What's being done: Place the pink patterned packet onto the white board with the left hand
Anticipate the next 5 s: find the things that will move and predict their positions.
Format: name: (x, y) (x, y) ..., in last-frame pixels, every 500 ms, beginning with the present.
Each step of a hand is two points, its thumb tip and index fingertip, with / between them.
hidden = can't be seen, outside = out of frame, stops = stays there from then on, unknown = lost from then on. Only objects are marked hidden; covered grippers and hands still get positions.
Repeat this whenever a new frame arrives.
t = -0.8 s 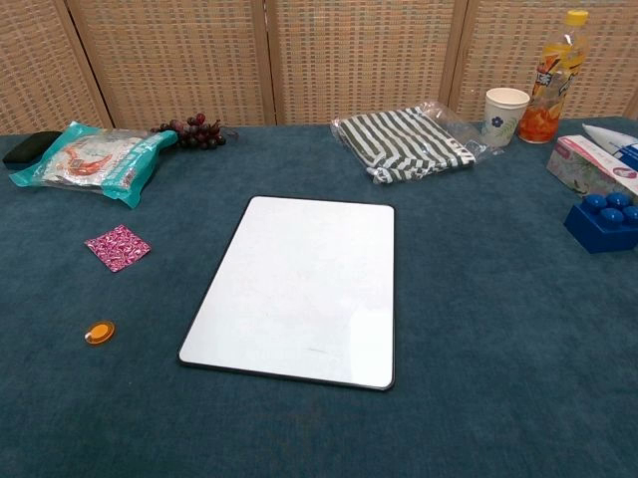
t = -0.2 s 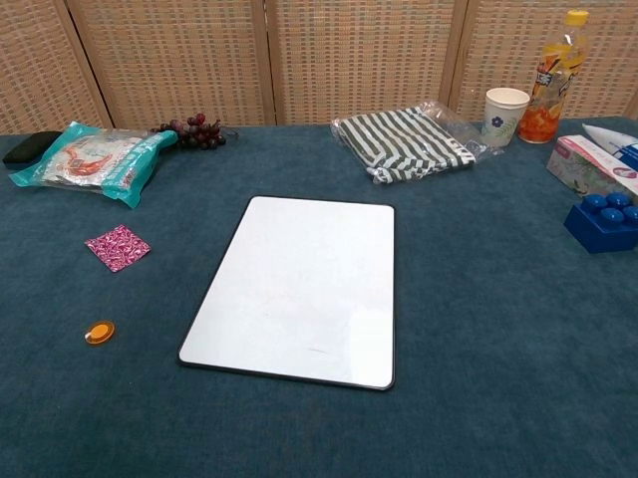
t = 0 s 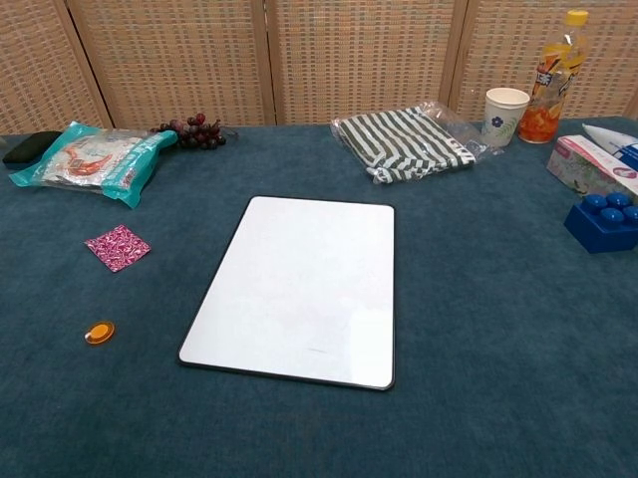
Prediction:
pink patterned packet: (118, 248) (118, 248) (118, 248) (118, 248) (118, 248) (119, 249) (115, 250) (117, 239) (121, 229) (174, 213) (255, 244)
left robot hand: outside (50, 248)/(100, 192) (80, 263)/(126, 217) (90, 262)/(132, 221) (98, 267)/(139, 229) (100, 268)/(138, 231) (99, 267)/(129, 233) (99, 245)/(116, 226) (107, 234)/(111, 219) (160, 218)/(163, 203) (244, 252)/(250, 233)

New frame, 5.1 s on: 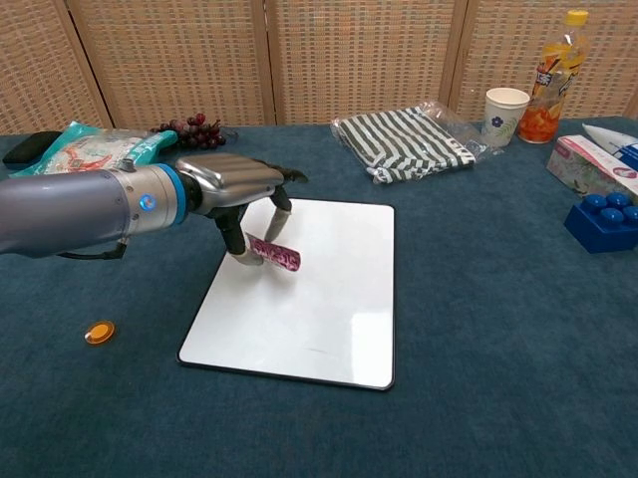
pink patterned packet: (272, 252) (287, 255) (296, 257) stops
round orange magnet: (100, 332) (100, 332) (100, 332) (100, 332) (100, 332) (99, 332) (102, 331) (102, 331) (104, 324) (129, 301) (223, 262)
left robot hand: (261, 261)/(268, 240) (233, 263)/(274, 208) (171, 274)/(214, 237) (106, 312)/(136, 294) (91, 337)/(119, 318) (90, 341)/(117, 324) (85, 342)/(120, 317) (83, 344)/(118, 319) (92, 336)/(120, 316) (117, 314)/(143, 292) (215, 273)/(235, 256)

